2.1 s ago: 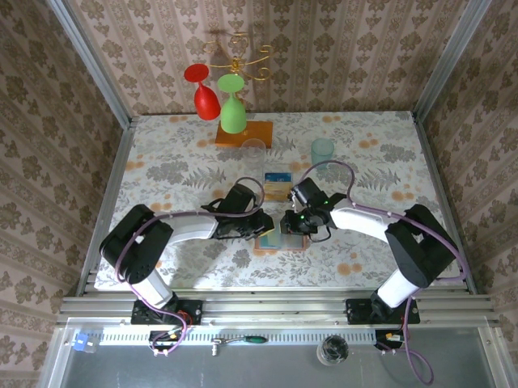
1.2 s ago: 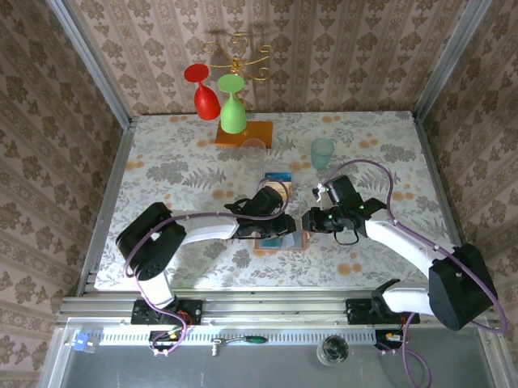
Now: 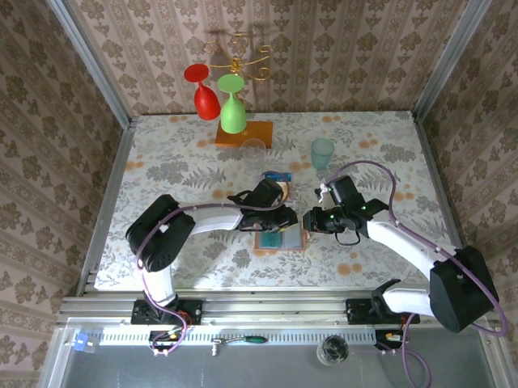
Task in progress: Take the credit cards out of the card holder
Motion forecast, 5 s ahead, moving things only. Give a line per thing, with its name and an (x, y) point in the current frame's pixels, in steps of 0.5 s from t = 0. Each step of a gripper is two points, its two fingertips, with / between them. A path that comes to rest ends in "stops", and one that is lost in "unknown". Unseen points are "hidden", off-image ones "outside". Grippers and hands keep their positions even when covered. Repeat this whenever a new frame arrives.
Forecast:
robot's left gripper: (289, 225)/(296, 222) (275, 223)/(281, 220) (269, 229)/(274, 225) (269, 225)/(274, 222) (268, 227)/(273, 224) (268, 227)/(272, 224) (267, 226)/(272, 223) (267, 226)/(272, 223) (267, 227)/(272, 224) (260, 226)/(265, 222) (257, 227)/(262, 224)
robot's right gripper: (303, 224)/(308, 225) (296, 227)/(301, 229) (289, 238)/(296, 239) (293, 232)/(302, 233) (286, 239)/(294, 240) (281, 241)/(287, 241) (282, 235)/(285, 236) (288, 237)/(291, 238) (296, 241)/(299, 241) (297, 241)/(299, 241) (300, 240)/(303, 240)

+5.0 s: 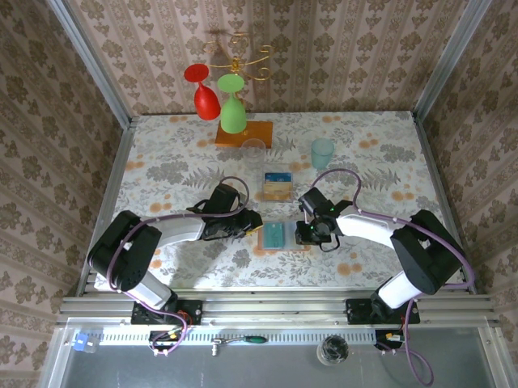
robot's left gripper: (257, 227)/(262, 224) (256, 226)/(261, 223) (259, 229)/(263, 226) (260, 232)/(264, 229) (259, 233)/(264, 230) (259, 229)/(263, 227) (260, 229)/(265, 226) (265, 228)/(268, 227) (269, 230)/(270, 230) stops
robot's right gripper: (300, 240)/(303, 240) (306, 238)/(312, 238) (298, 230)/(303, 230) (289, 233)/(293, 233) (289, 230)/(291, 231) (290, 234)/(292, 234) (290, 233)/(293, 233) (288, 228)/(292, 229) (285, 229)/(289, 230) stops

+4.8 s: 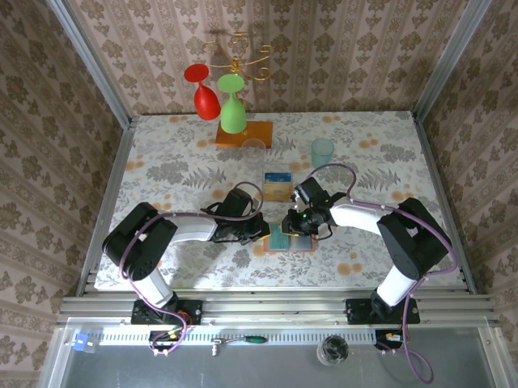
teal credit card: (278, 236) (280, 237) (283, 237) (283, 237) (283, 237) (283, 237) (282, 237) (284, 236) (289, 234) (294, 229) (297, 214)
robot's right gripper: (283, 231)/(287, 232) (284, 232)/(289, 233) (286, 230)/(291, 231) (286, 229)/(291, 230) (286, 229)/(291, 229) (287, 232)/(291, 233) (285, 232)/(288, 233) (287, 230)/(288, 231) (295, 226)/(296, 227) (299, 222)/(299, 222) (301, 207)/(301, 207)

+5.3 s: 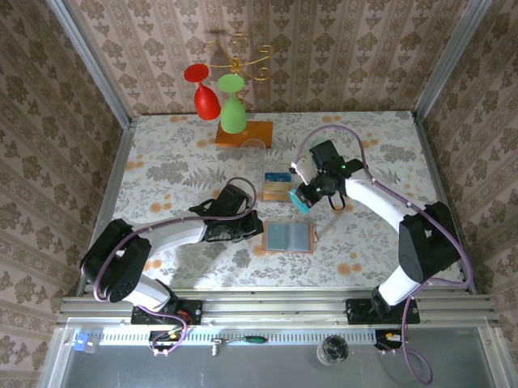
teal credit card: (299, 201) (292, 179) (282, 165) (280, 163) (278, 160) (278, 162) (279, 164) (278, 168) stops
robot's left gripper: (262, 230)/(262, 230) (256, 229)/(256, 229) (246, 225)/(246, 225) (240, 230)/(240, 230) (238, 232)/(238, 232) (238, 234)/(238, 234) (239, 232)/(240, 232) (242, 233)/(242, 233) (243, 235)/(244, 235) (245, 234)/(245, 234) (251, 235)/(251, 235)
robot's right gripper: (299, 195)/(299, 195) (291, 174)/(291, 174) (280, 160)/(280, 160) (279, 158)/(279, 158) (277, 156)/(277, 156) (278, 153)/(278, 153) (279, 160)/(279, 160) (280, 159)/(281, 156) (279, 161)/(279, 158) (279, 159)/(280, 157) (285, 161)/(287, 158)

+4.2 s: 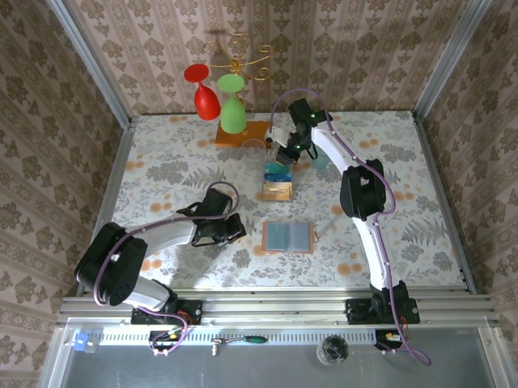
robot's left gripper: (244, 234)/(244, 234) (246, 234)/(246, 234) (255, 236)/(255, 235) (259, 234)/(259, 234) (263, 234)/(264, 234) (265, 234)/(265, 234) (262, 236)/(262, 236) (259, 235)/(259, 235) (259, 235)/(259, 235) (258, 235)/(259, 235) (260, 228)/(262, 227)
robot's right gripper: (278, 161)/(279, 158) (281, 158)/(282, 154) (287, 166)/(290, 164) (281, 193)/(284, 193) (279, 214)/(283, 215) (282, 225)/(288, 226) (278, 235)/(284, 236) (275, 235)/(278, 235) (276, 236)/(280, 237) (279, 236)/(283, 237) (281, 237)/(284, 237)

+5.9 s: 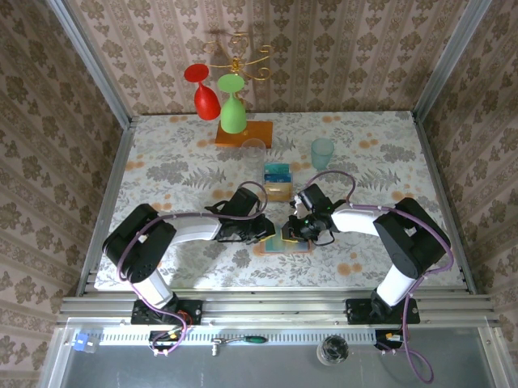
robot's left gripper: (271, 235)/(274, 233) (274, 229)/(278, 228) (285, 224)/(288, 223) (295, 229)/(299, 228) (296, 225)/(301, 222) (296, 214)/(301, 211) (299, 218)/(304, 215) (302, 219)/(306, 216) (293, 210)/(297, 206) (275, 226)/(279, 223) (273, 225)/(277, 222)
robot's right gripper: (283, 237)/(285, 238) (283, 233)/(286, 234) (294, 224)/(297, 225) (303, 225)/(306, 226) (306, 227)/(310, 228) (305, 225)/(310, 226) (306, 225)/(313, 227) (307, 225)/(313, 226) (299, 229)/(304, 230) (290, 233)/(294, 234) (291, 237)/(295, 238)

